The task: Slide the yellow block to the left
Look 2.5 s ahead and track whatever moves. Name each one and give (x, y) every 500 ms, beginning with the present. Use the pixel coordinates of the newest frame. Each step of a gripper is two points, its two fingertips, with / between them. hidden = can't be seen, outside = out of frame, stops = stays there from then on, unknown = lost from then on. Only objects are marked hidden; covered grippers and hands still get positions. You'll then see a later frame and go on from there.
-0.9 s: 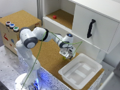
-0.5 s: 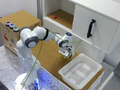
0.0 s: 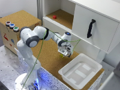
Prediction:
yellow block: (62, 56) (60, 54) (59, 53) (57, 52) (55, 51) (54, 51)
gripper: (65, 54)/(65, 54) (63, 52)/(63, 52) (61, 52)/(61, 52) (60, 50)/(60, 50) (58, 49)/(58, 49) (57, 49)/(57, 49)

